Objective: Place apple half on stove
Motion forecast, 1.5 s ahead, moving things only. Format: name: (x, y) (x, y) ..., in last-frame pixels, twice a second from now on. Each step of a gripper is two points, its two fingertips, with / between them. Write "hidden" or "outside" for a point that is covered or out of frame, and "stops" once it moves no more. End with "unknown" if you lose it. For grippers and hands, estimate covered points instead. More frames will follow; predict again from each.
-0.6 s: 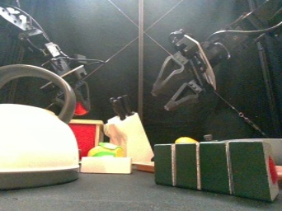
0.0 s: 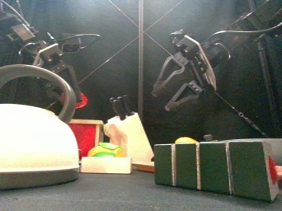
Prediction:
left gripper: (80, 101)/(70, 105) (59, 117)/(54, 116) (57, 122)/(51, 121) (54, 127)/(48, 126)

